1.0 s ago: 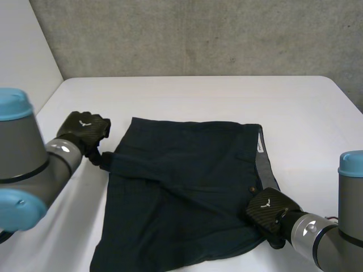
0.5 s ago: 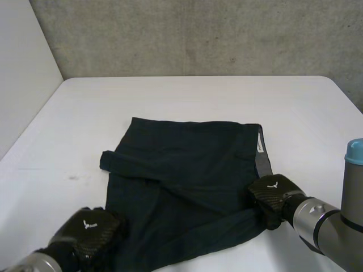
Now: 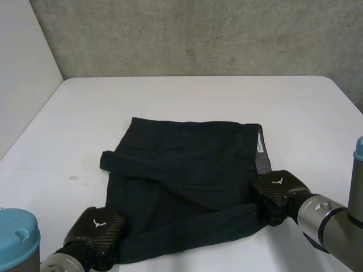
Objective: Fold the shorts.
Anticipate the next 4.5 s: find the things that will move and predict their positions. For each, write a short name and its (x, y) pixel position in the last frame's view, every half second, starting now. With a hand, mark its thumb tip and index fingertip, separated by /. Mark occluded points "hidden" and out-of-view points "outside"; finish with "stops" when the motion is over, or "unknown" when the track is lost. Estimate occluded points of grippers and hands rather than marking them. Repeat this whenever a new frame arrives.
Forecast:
dark green shorts: (180, 186) (195, 205) (202, 171) (208, 163) (208, 163) (209, 162) (214, 165) (229, 167) (199, 173) (193, 174)
left robot hand: (112, 260)/(123, 228) (99, 266)/(99, 239) (138, 124)/(145, 108) (152, 125)/(163, 95) (134, 175)/(143, 131) (121, 165)/(135, 116) (113, 163)/(126, 107) (113, 169)/(128, 114) (107, 150)/(116, 91) (162, 163)/(173, 108)
right robot hand: (268, 219)/(254, 196) (298, 261)/(278, 235) (272, 159)/(260, 141) (275, 132)/(267, 85) (280, 205)/(271, 164) (292, 184)/(285, 156) (301, 190)/(288, 164) (322, 173)/(310, 152) (180, 192)/(167, 177) (208, 171)/(195, 130)

